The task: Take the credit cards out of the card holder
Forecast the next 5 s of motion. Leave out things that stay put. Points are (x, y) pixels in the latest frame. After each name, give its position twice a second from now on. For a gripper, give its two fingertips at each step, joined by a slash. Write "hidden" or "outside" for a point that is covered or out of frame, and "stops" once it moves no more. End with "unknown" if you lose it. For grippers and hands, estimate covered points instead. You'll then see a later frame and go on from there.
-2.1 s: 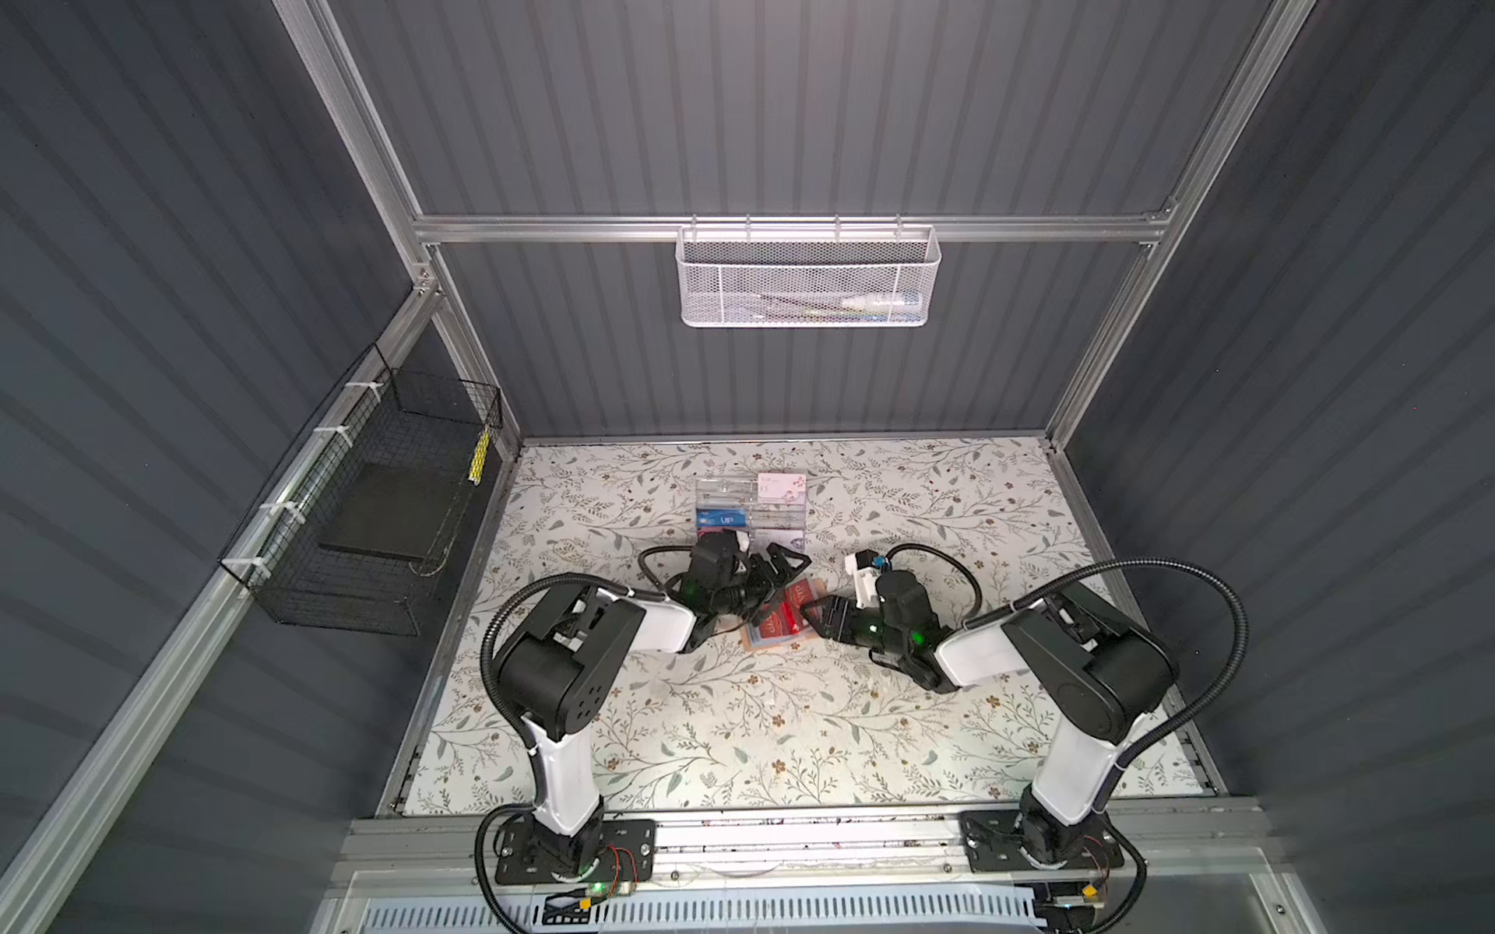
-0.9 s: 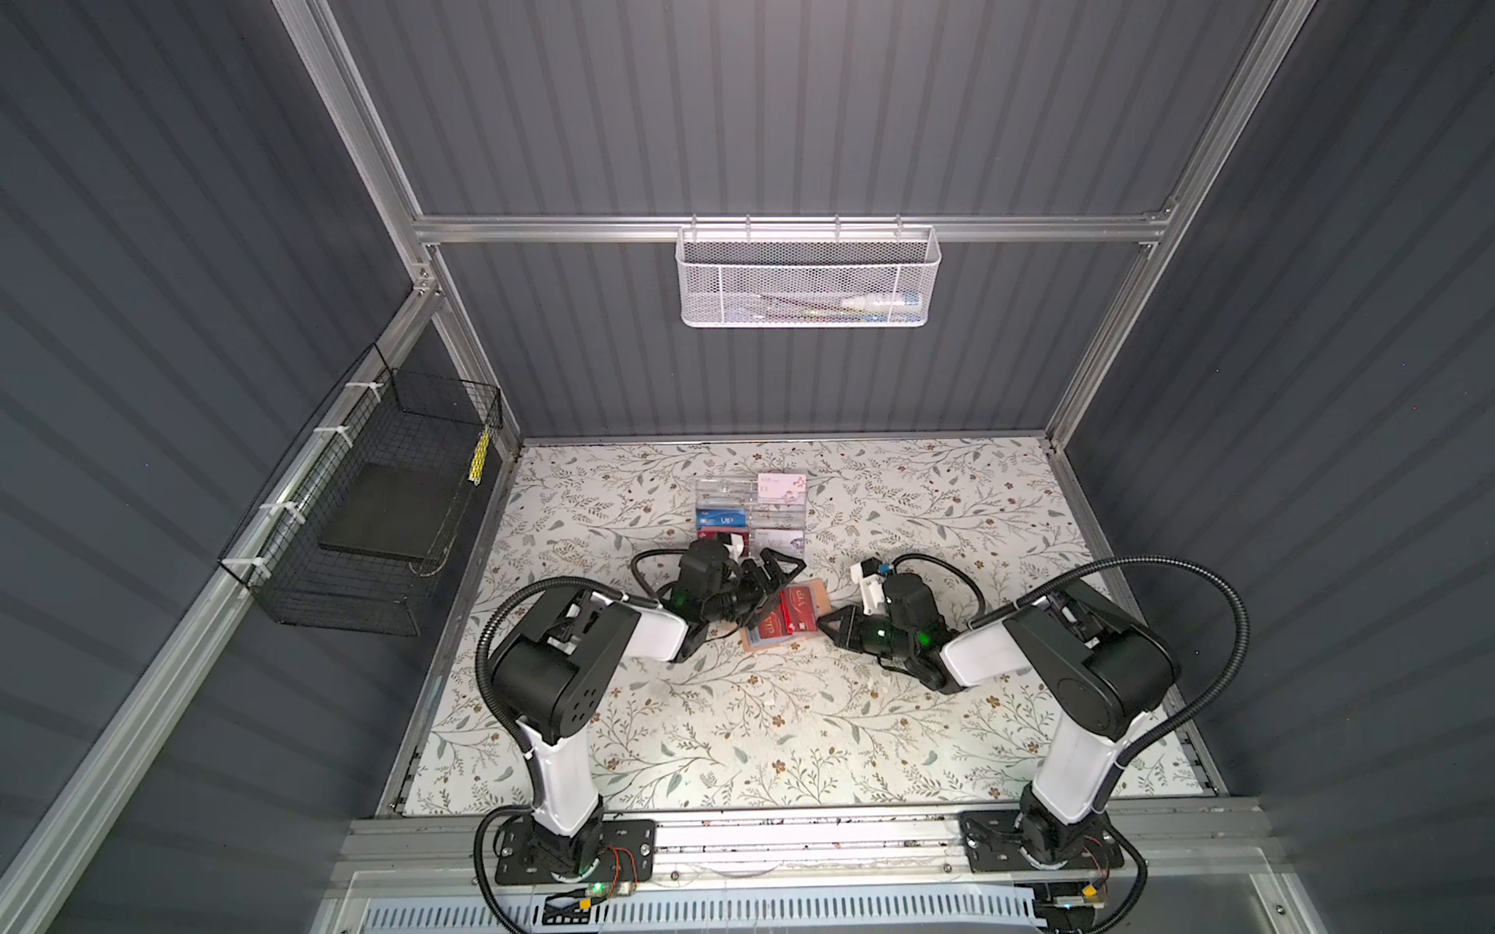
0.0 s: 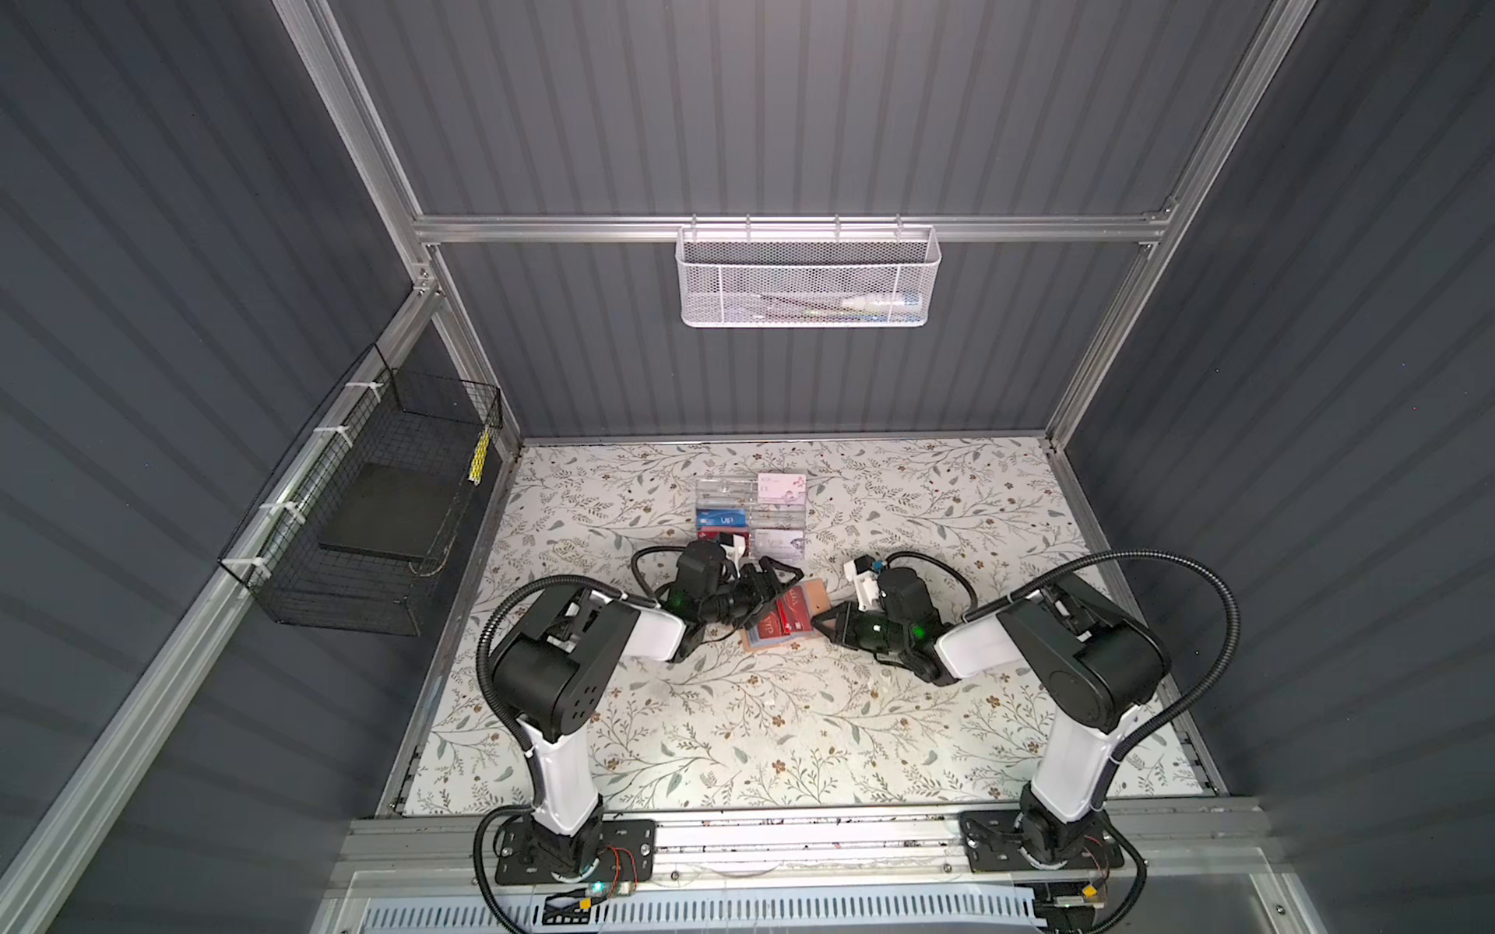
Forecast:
red credit card: (792, 609) (792, 609) (792, 609) (791, 609) (790, 609) (787, 609) (778, 611) (768, 605) (759, 595) (748, 580) (728, 548)
robot's left gripper: (778, 599)/(800, 575) (778, 604)/(794, 590) (779, 609)/(787, 603) (781, 612)/(782, 611) (781, 612)/(782, 611) (777, 613)/(778, 612) (768, 613)/(769, 613) (762, 616)/(763, 615) (758, 613)/(759, 612) (746, 581)/(747, 581) (725, 508)/(726, 508)
robot's right gripper: (811, 623)/(813, 623) (811, 623)/(812, 624) (811, 623)/(812, 623) (811, 623)/(812, 623) (809, 622)/(813, 623) (809, 621)/(814, 623) (809, 619)/(816, 622) (811, 607)/(825, 611) (810, 599)/(835, 605) (814, 595)/(849, 602) (810, 554)/(857, 556)

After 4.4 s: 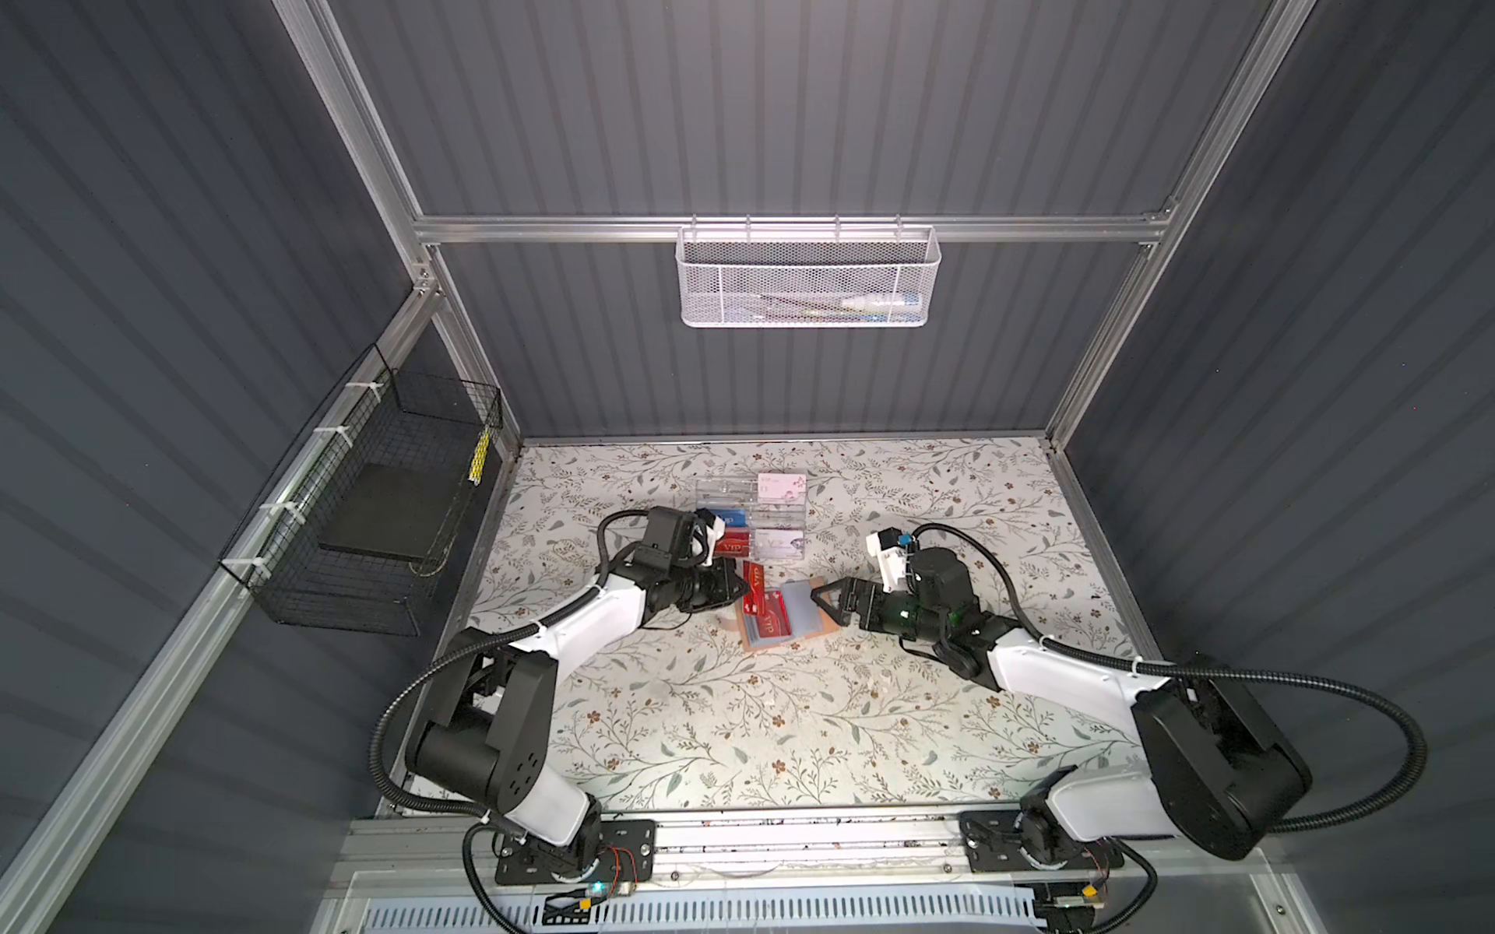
red credit card: (752, 586) (732, 554) (712, 522) (713, 527) (719, 536) stops
robot's left gripper: (748, 588)/(749, 588) (729, 525)/(730, 525) (718, 492)/(719, 493) (722, 504)/(723, 506) (714, 514)/(714, 515) (715, 523)/(715, 524) (716, 534)/(717, 535) stops
robot's right gripper: (813, 594)/(847, 601) (809, 564)/(854, 566) (802, 556)/(852, 552) (805, 569)/(854, 559) (788, 578)/(837, 561) stops

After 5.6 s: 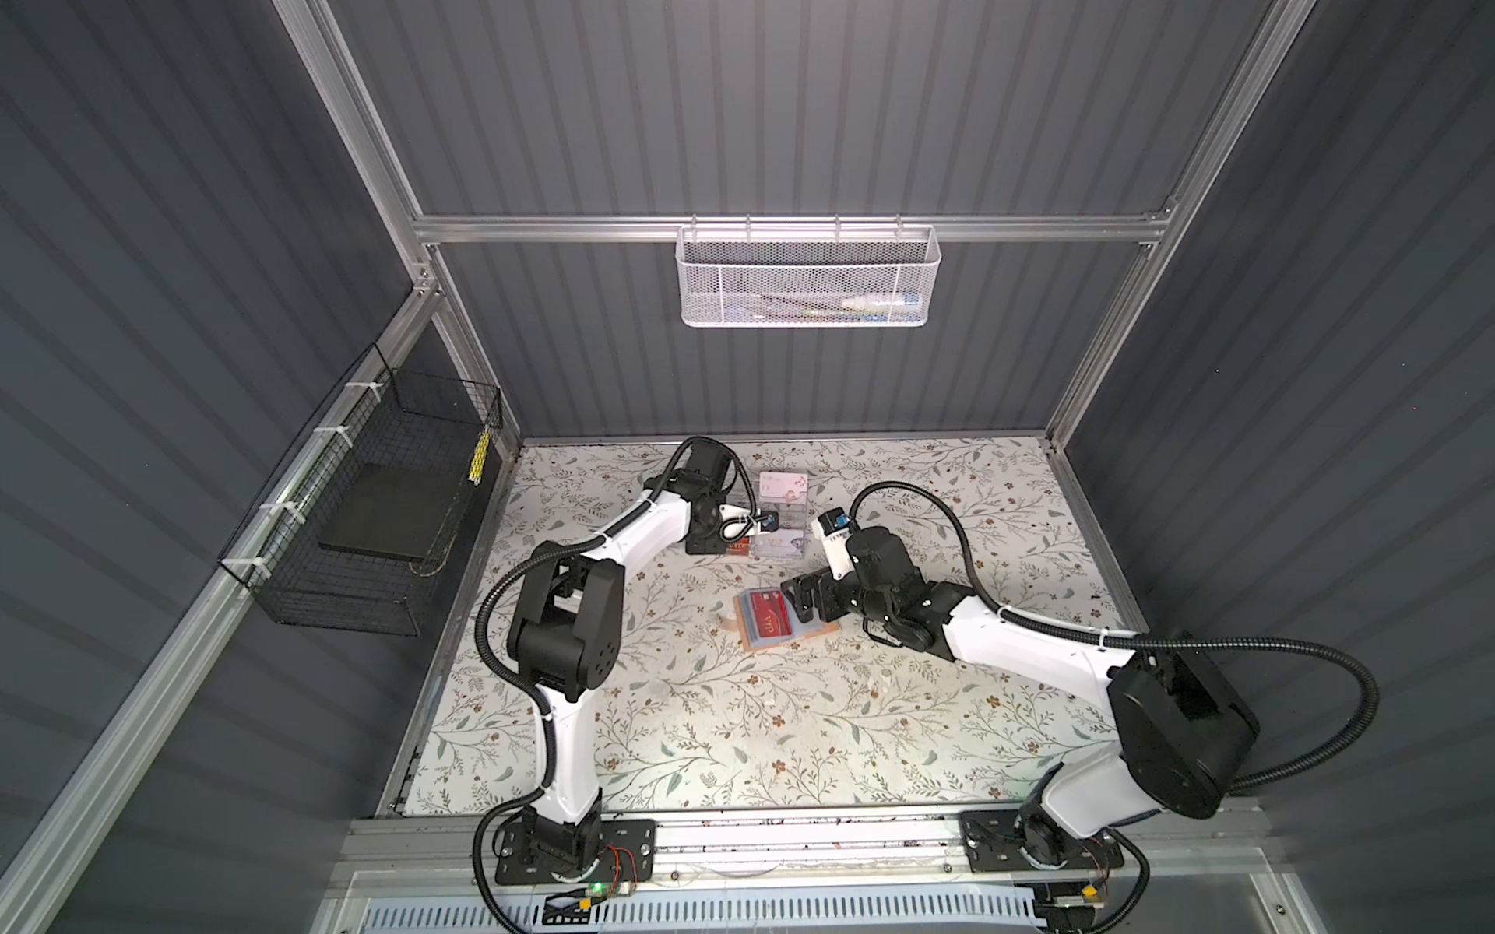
robot's left gripper: (719, 527)/(719, 537) (715, 470)/(730, 519) (682, 432)/(731, 467) (698, 532)/(746, 521) (753, 572)/(779, 542) (764, 587)/(788, 554) (762, 599)/(785, 567) (765, 595)/(786, 566) (752, 597)/(770, 569) stops
robot's right gripper: (782, 587)/(830, 568) (781, 590)/(829, 572) (782, 586)/(828, 572) (774, 597)/(816, 587) (770, 624)/(807, 617) (759, 633)/(795, 626) (764, 625)/(799, 626) (768, 617)/(796, 624) stops

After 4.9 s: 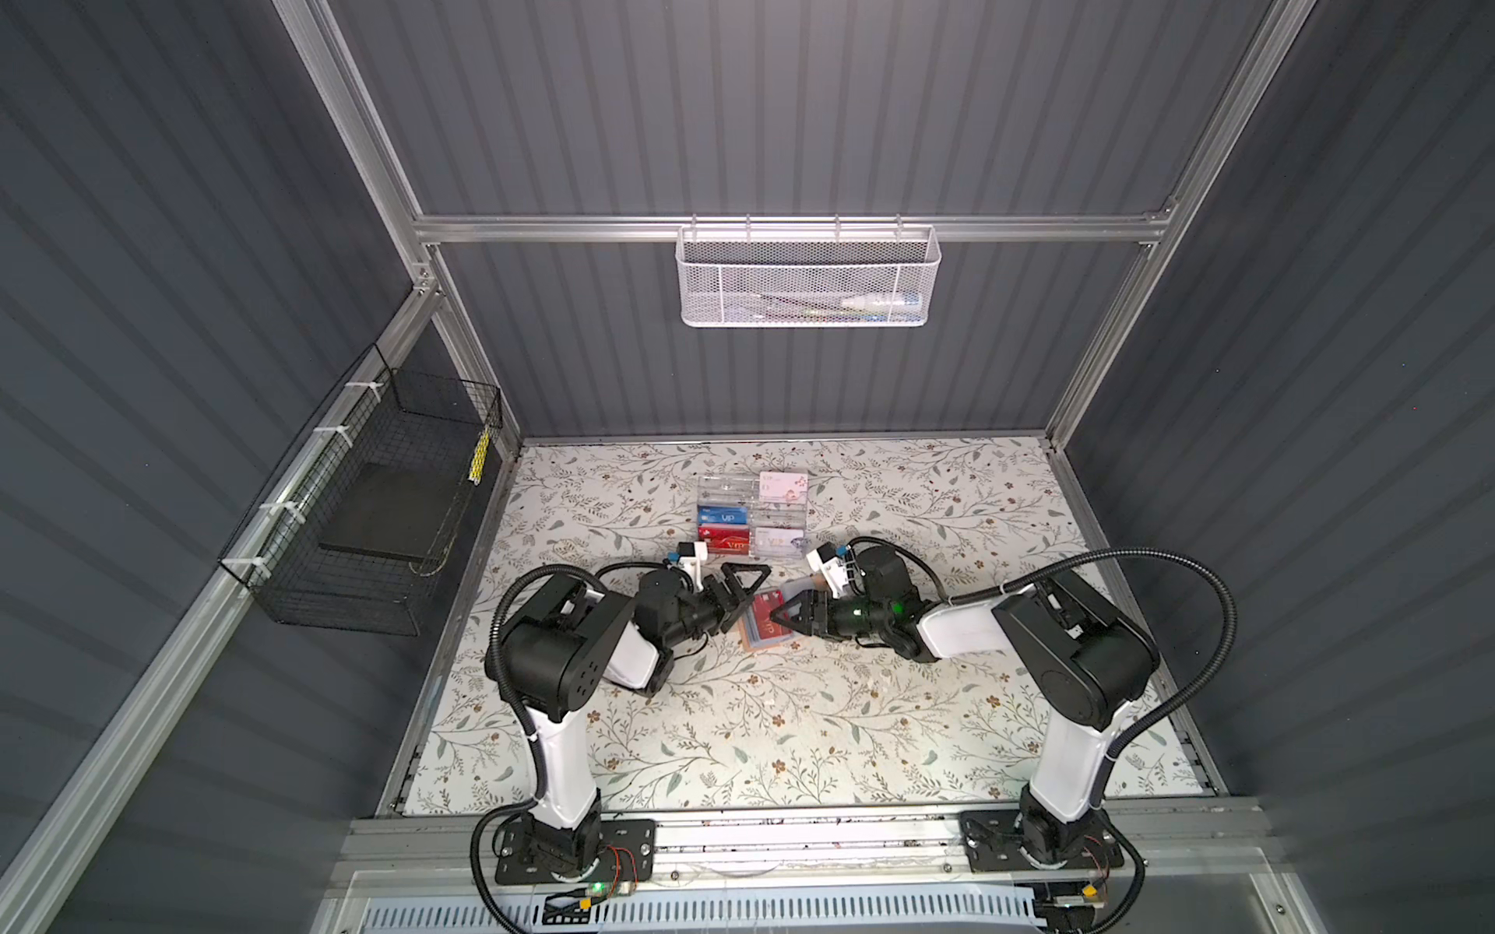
red credit card: (771, 614) (771, 614) (771, 614) (771, 614) (775, 612) (788, 605) (804, 592) (805, 534) (782, 521) (753, 531) (724, 541)
robot's left gripper: (754, 599)/(770, 573) (754, 599)/(768, 574) (753, 600)/(767, 576) (752, 600)/(765, 577) (751, 602)/(763, 578) (750, 602)/(763, 578) (746, 602)/(762, 573) (711, 583)/(739, 553) (683, 604)/(711, 568) (672, 612)/(691, 572) (673, 609)/(690, 570)
robot's right gripper: (771, 617)/(791, 623) (773, 616)/(787, 623) (776, 615)/(781, 619) (778, 620)/(779, 621) (782, 616)/(782, 617) (796, 610)/(797, 610) (815, 597)/(817, 598) (819, 535)/(821, 534) (768, 523)/(769, 521) (747, 533)/(748, 531) (735, 539)/(735, 537)

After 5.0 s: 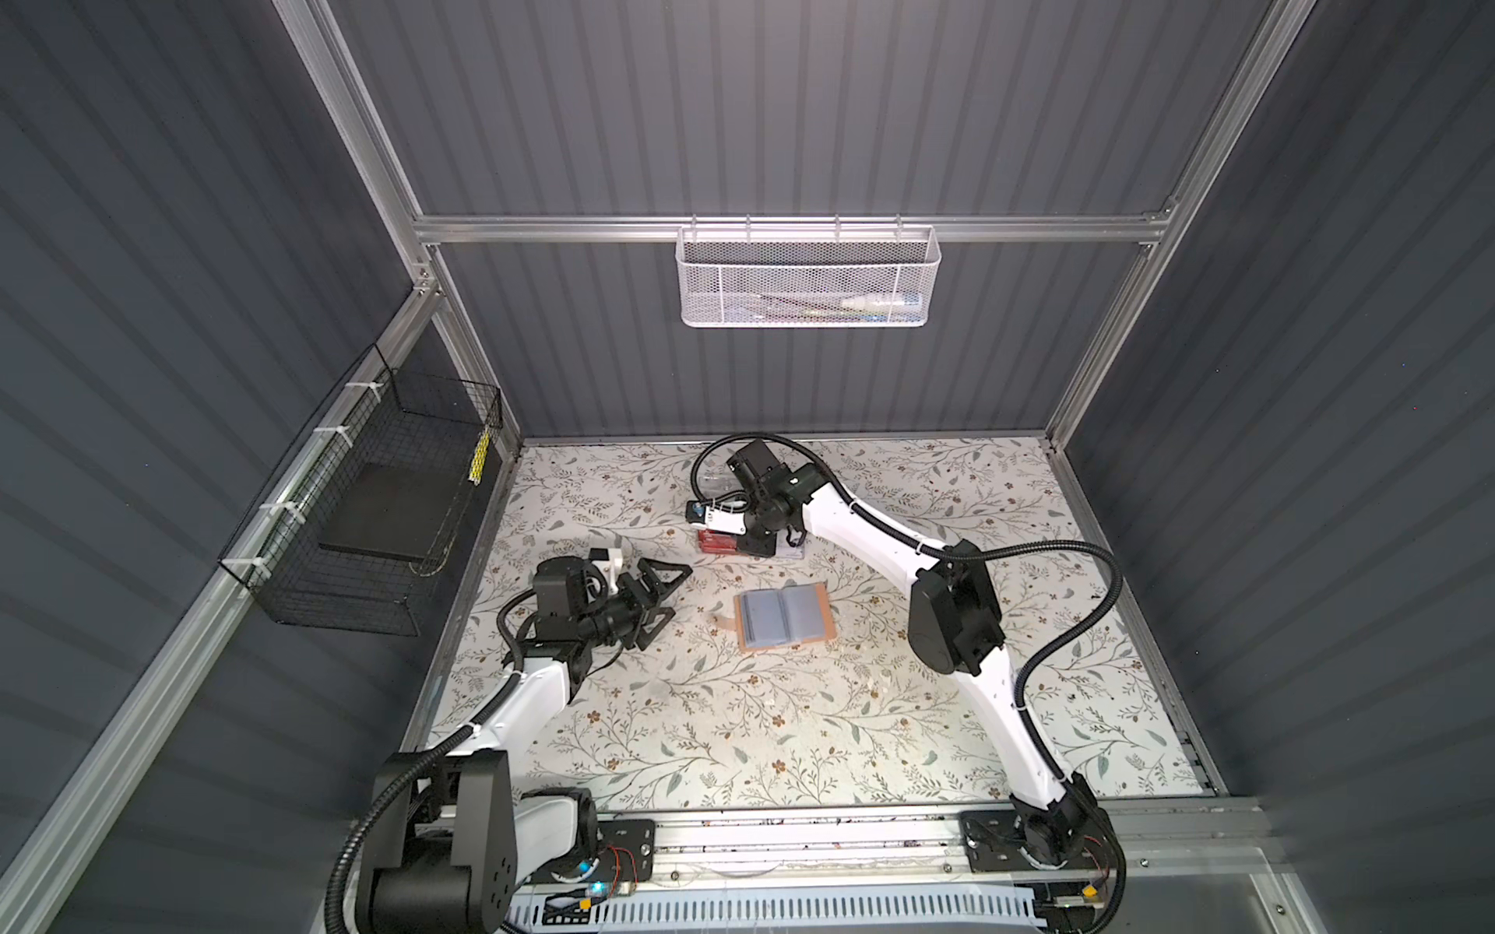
robot's left gripper: (673, 609)/(690, 570) (672, 615)/(687, 574) (669, 616)/(684, 575) (669, 615)/(684, 574) (670, 615)/(684, 574) (671, 614)/(685, 574) (671, 615)/(685, 575) (671, 615)/(685, 575) (669, 615)/(684, 575) (641, 586)/(669, 553) (560, 592)/(612, 565)
robot's right gripper: (735, 539)/(735, 537) (727, 529)/(727, 527) (725, 531)/(725, 529) (732, 532)/(732, 530) (733, 533)/(733, 531) (731, 531)/(731, 528) (733, 535)/(734, 530) (731, 535)/(731, 526) (735, 538)/(737, 525) (766, 519)/(796, 470) (932, 553)/(998, 543)

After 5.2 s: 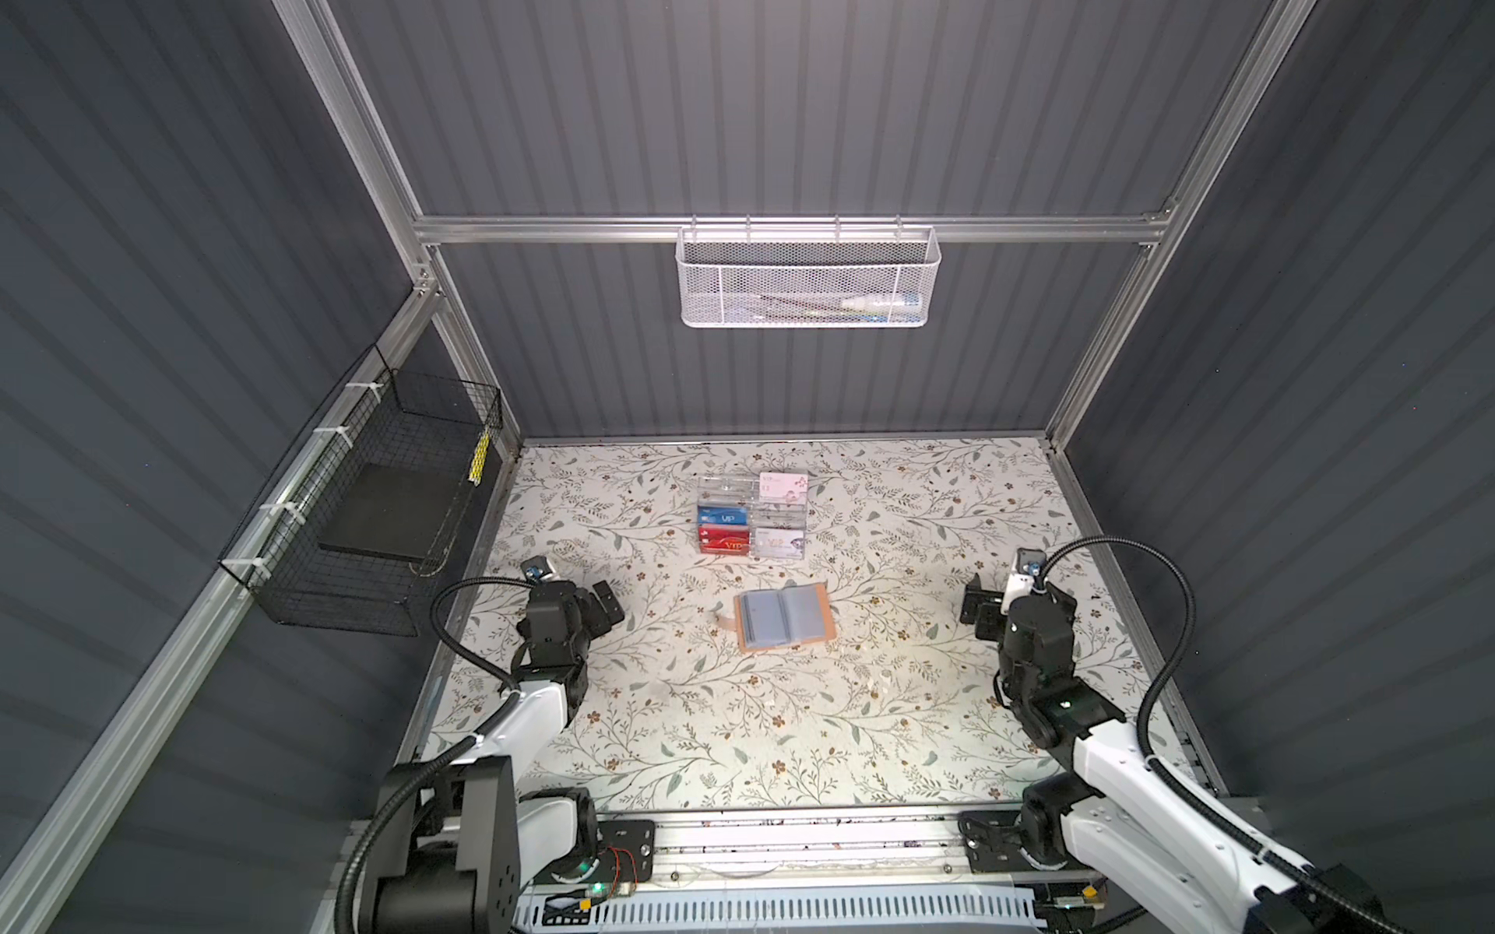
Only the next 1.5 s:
robot's left gripper: (549, 610)/(603, 585) (544, 597)/(599, 575) (582, 560)/(637, 555) (583, 563)/(638, 559)
robot's right gripper: (978, 576)/(1046, 584) (971, 571)/(1035, 579) (986, 556)/(1050, 567) (992, 546)/(1052, 560)

